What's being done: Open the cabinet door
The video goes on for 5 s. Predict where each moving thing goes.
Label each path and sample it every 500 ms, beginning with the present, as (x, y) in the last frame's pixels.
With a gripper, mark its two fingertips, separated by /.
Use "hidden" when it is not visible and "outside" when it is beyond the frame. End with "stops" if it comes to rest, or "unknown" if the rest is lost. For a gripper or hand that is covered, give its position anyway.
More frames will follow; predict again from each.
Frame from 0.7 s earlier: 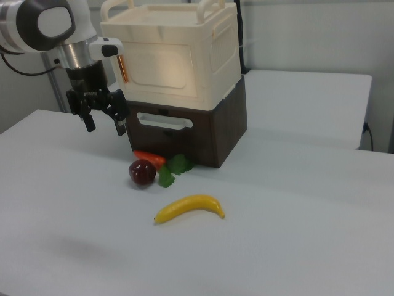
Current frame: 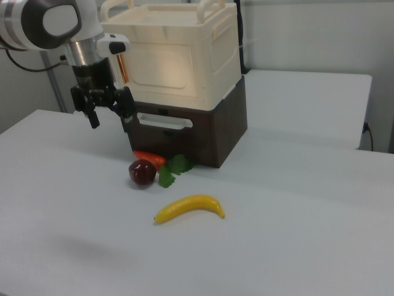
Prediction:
gripper: (128, 131)/(98, 128) (140, 92)/(112, 90) (136, 71)/(110, 70) (133, 65)/(108, 66) (130, 64)/(113, 66) (126, 66)/(113, 67) (125, 67)/(115, 67) (125, 64)/(116, 64) (125, 67)/(120, 68) stops

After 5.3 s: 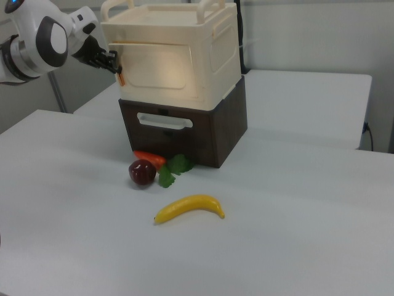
cream cabinet door with copper handle: (155, 70) (153, 72) (152, 73) (151, 74) (150, 75) (149, 78) (149, 80) (149, 82) (151, 86) (156, 89) (165, 91)
gripper: (121, 71)/(117, 71) (121, 78)/(111, 78) (113, 84)/(97, 83) (104, 61)/(82, 59) (107, 39)/(83, 37) (112, 46)/(88, 44) (113, 55)/(90, 54) (108, 63)/(85, 63) (105, 85)/(83, 85) (112, 99)/(88, 99) (128, 108)/(104, 106)

